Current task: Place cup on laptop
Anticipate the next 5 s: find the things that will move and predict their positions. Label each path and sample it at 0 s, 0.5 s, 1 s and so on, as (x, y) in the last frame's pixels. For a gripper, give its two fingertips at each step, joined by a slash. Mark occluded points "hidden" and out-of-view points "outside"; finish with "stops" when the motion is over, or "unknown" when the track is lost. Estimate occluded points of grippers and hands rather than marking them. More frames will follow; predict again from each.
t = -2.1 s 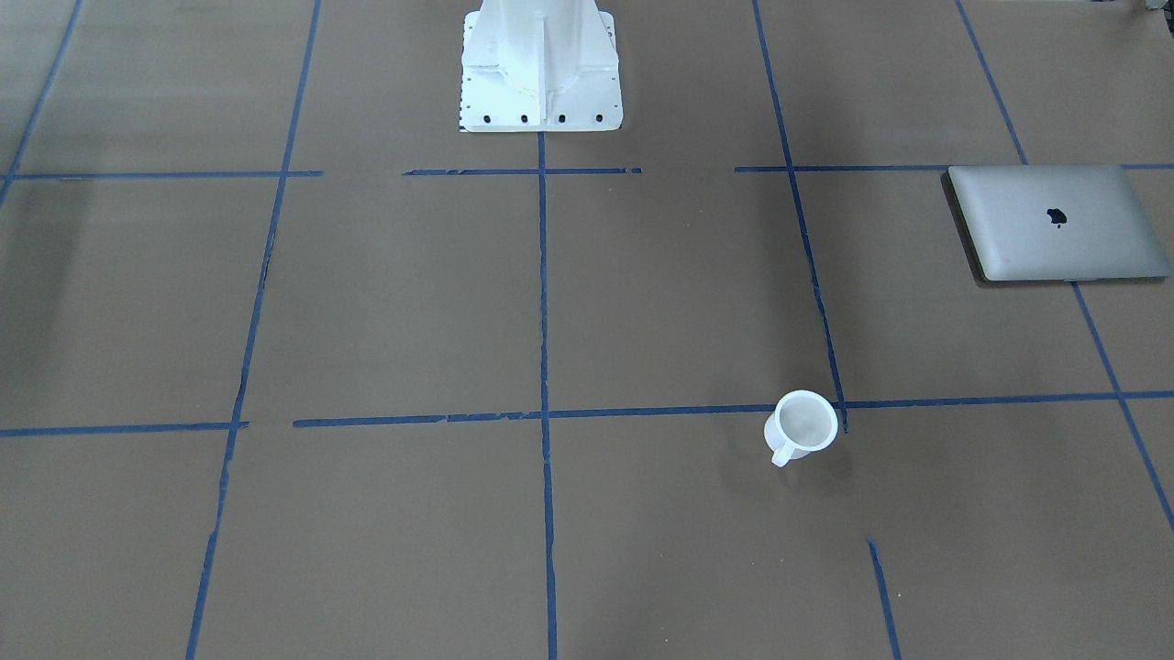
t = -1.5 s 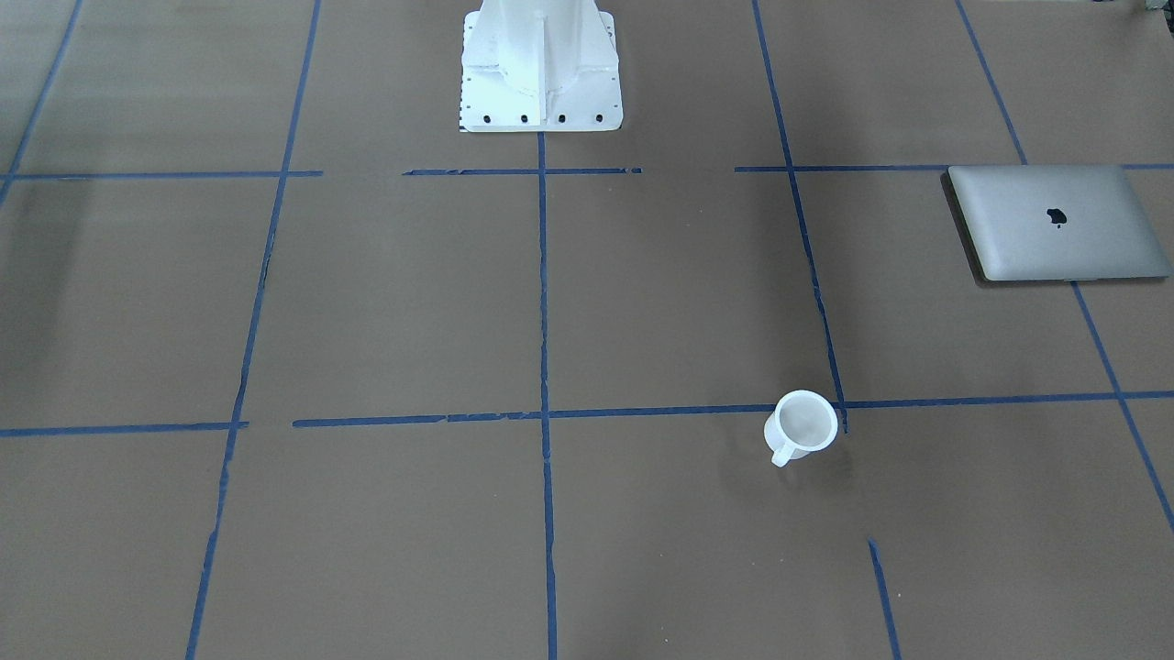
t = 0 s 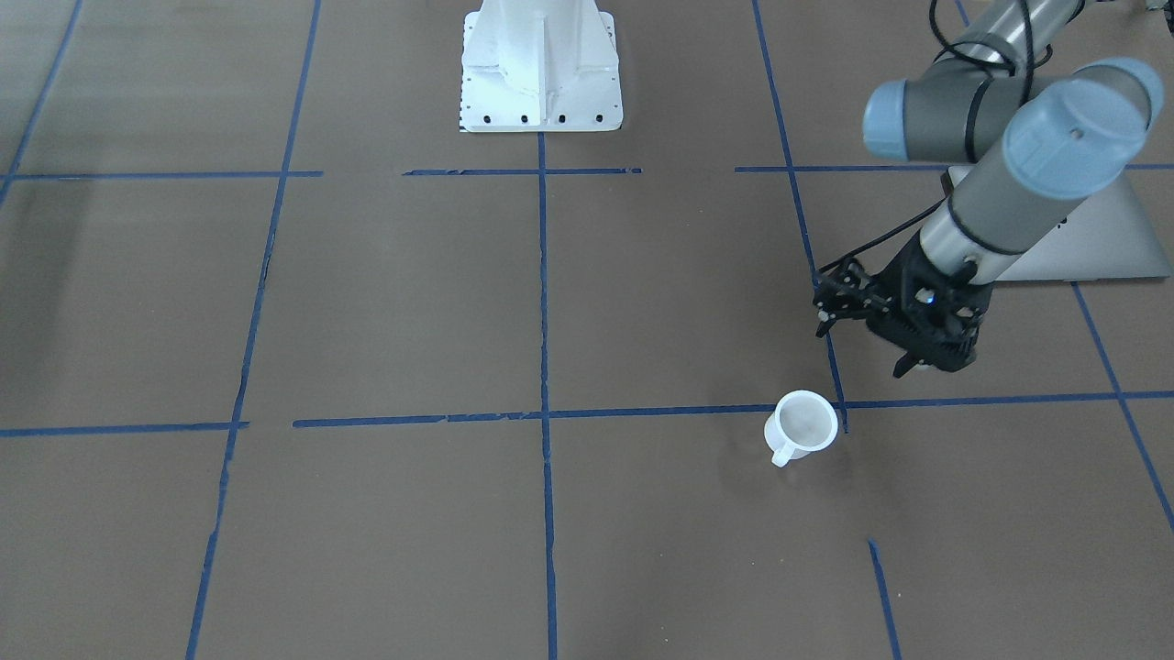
white cup with handle: (800, 425) (800, 425) hidden hidden hidden hidden hidden (910, 329) (1067, 224) (1086, 215) (1085, 214)
robot's left gripper: (900, 364)/(830, 327) (834, 468)/(762, 433) (815, 497)/(749, 465) (808, 492)/(747, 463) (800, 487)/(746, 462) (781, 476)/(768, 471) (813, 469)/(800, 464) (929, 362)/(916, 358) (1063, 278)/(1051, 276) (1097, 269)/(1086, 268) (1100, 256)/(1090, 256)

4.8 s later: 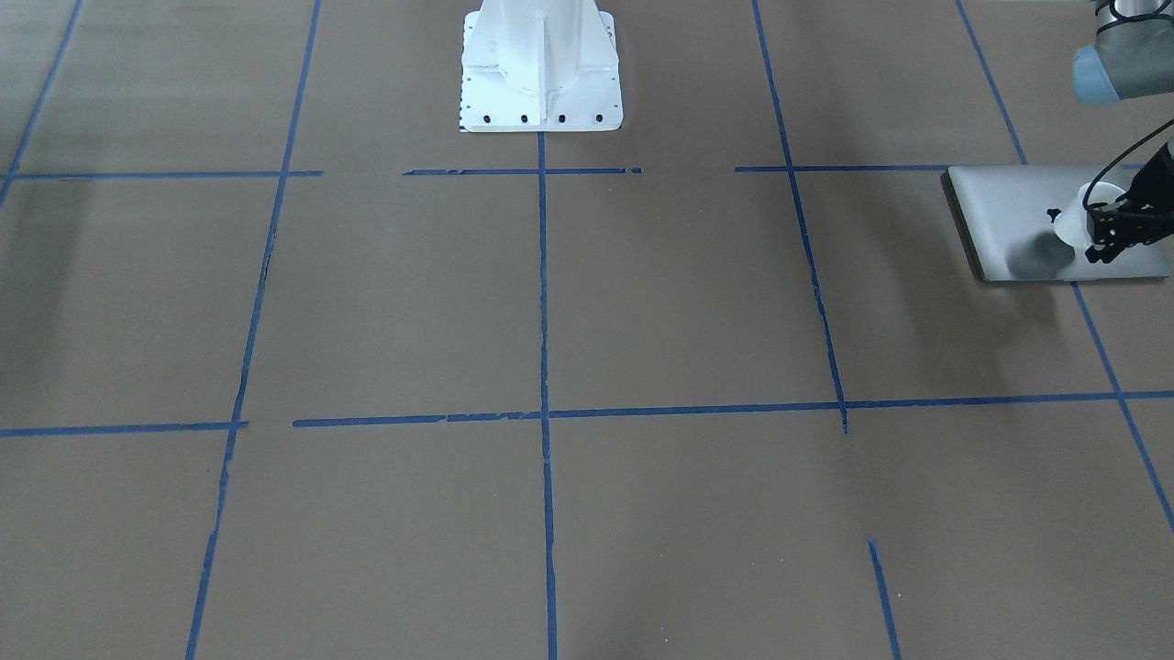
white cup with handle: (1088, 216) (1082, 212) (1076, 207) stops
robot's left gripper: (1101, 262)/(1090, 262) (1099, 251)/(1089, 251) (1081, 242)/(1072, 242) (1077, 241)/(1066, 241) (1100, 238)/(1054, 237) (1117, 212)/(1060, 203) outside/(1160, 160) outside outside outside outside

